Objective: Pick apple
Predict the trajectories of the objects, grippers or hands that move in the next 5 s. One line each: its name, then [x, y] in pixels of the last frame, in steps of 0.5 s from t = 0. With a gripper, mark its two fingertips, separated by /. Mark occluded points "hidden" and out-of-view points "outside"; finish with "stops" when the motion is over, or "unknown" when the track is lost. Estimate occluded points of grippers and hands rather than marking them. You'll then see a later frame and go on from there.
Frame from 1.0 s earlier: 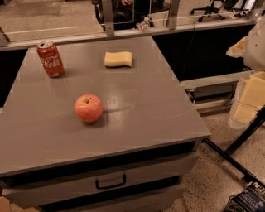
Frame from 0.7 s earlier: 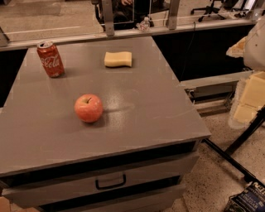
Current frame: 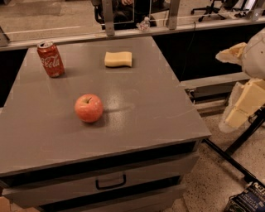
robot gripper: [217, 57]/[222, 129] [193, 57]/[199, 131] [174, 58]/[180, 134] [160, 61]/[165, 136] [143, 65]/[148, 134] [128, 70]/[131, 133] [116, 75]/[117, 134] [105, 77]/[106, 134] [98, 80]/[99, 134] [90, 83]/[92, 133] [84, 90]/[85, 126]

